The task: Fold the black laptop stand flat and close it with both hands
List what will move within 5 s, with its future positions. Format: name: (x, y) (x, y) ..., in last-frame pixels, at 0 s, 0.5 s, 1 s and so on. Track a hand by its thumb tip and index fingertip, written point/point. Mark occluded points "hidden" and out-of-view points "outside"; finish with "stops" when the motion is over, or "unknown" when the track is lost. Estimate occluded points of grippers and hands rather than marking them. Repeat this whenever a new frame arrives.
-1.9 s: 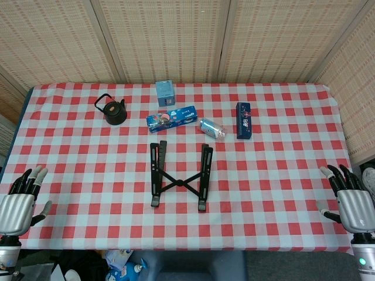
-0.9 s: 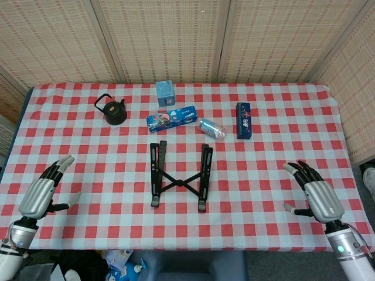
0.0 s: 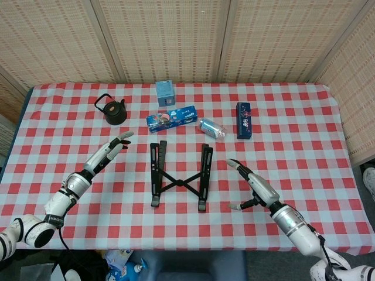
black laptop stand: (180, 177) (180, 177) (180, 177) (174, 177) (172, 182) (172, 184) (172, 184) (174, 186) stops
left hand: (121, 146)/(133, 133) (138, 135)/(151, 136) (145, 134)/(163, 143) (142, 143)/(163, 155) (139, 169)/(160, 180) (140, 179)/(160, 189) (141, 178)/(161, 188) (145, 190)/(157, 184) (153, 203)/(164, 185) (155, 203)/(165, 185) (145, 210)/(154, 188)
right hand: (229, 205)/(227, 161) (214, 191)/(217, 150) (203, 184)/(209, 147) (199, 199)/(196, 154) (201, 215)/(193, 168) (199, 223)/(189, 177) (196, 230)/(186, 187) (200, 224)/(191, 178) (207, 215)/(198, 167) (209, 213)/(201, 164) (209, 210)/(201, 161)

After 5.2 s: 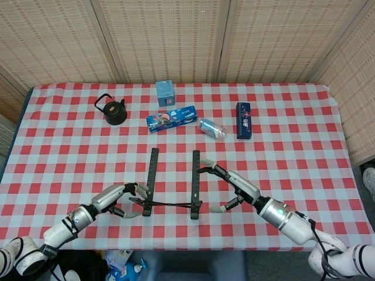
left hand: (140, 214)/(149, 190) (144, 214)/(152, 189) (145, 208)/(153, 185) stops
right hand: (209, 210)/(200, 160) (211, 210)/(203, 161) (212, 211)/(205, 162) (211, 214)/(202, 166) (209, 221)/(198, 188) (203, 219)/(197, 203) (200, 215)/(196, 204) (201, 212)/(199, 204) stops

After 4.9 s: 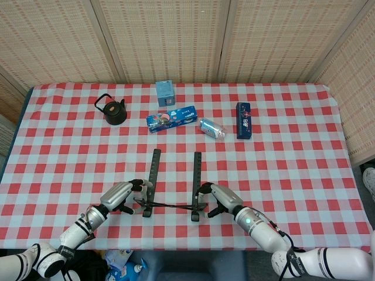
left hand: (145, 207)/(153, 186) (144, 207)/(152, 185) (148, 205)/(153, 175) (139, 197)/(141, 163) (135, 186)/(140, 153) (141, 177)/(156, 151) (144, 171)/(162, 145) (138, 166)/(154, 140) (141, 169)/(156, 143) (143, 172)/(157, 145) (145, 174)/(159, 146)
right hand: (200, 212)/(199, 203) (199, 211)/(198, 201) (194, 211)/(188, 171) (193, 187)/(195, 146) (199, 179)/(197, 135) (204, 201)/(179, 170) (199, 203)/(173, 181) (197, 203)/(172, 181) (196, 201)/(173, 180) (195, 201)/(172, 181) (194, 201)/(170, 181)

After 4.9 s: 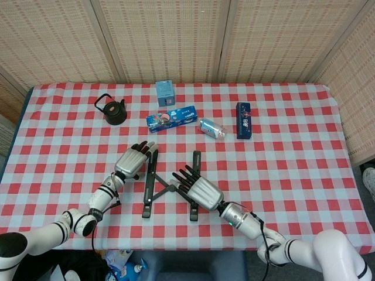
left hand: (145, 174)/(158, 146) (148, 176)/(160, 148) (151, 179)/(165, 152) (153, 180)/(167, 153) (148, 178)/(160, 148) (133, 173)/(141, 140) (119, 170)/(125, 137) (115, 171)/(120, 137) (115, 172)/(119, 138) (115, 172)/(120, 138) (112, 169)/(116, 135)
right hand: (194, 201)/(170, 181) (193, 200)/(169, 180) (190, 200)/(165, 179) (185, 200)/(160, 179) (183, 201)/(157, 182) (180, 201)/(151, 189) (180, 200)/(150, 197) (181, 200)/(152, 200) (182, 200)/(155, 200) (182, 200)/(157, 200) (181, 194)/(157, 190)

